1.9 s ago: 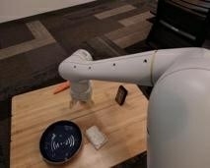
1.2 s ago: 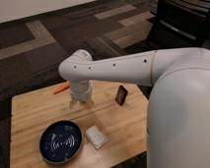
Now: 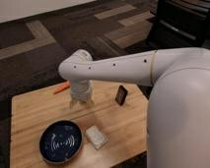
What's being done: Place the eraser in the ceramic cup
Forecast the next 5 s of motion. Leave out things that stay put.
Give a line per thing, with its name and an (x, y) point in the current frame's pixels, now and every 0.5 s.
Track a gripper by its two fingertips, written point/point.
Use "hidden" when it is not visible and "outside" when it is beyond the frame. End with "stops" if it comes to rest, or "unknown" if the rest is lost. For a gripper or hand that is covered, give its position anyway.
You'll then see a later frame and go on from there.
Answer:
robot's right gripper: (74, 111)/(95, 109) (74, 111)/(95, 109) (74, 111)/(95, 109) (74, 111)/(95, 109) (74, 111)/(95, 109) (74, 111)/(95, 109) (78, 109)/(99, 108) (99, 101)/(119, 102) (99, 101)/(119, 102) (116, 92)/(135, 99) (117, 88)/(133, 96)

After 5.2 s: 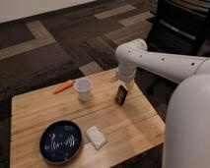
black eraser: (121, 95) (121, 96) (121, 96) (121, 96) (121, 96) (122, 94) (115, 81) (94, 67) (82, 66) (83, 75) (84, 81)
robot's right gripper: (113, 87)/(129, 95) (111, 89)/(127, 97) (111, 90)/(128, 98) (113, 93)/(131, 98) (114, 96)/(131, 97) (120, 95)/(122, 95) (114, 79)/(115, 79) (90, 68)/(92, 68) (79, 68)/(80, 68) (82, 78)/(84, 78) (82, 83)/(84, 83)

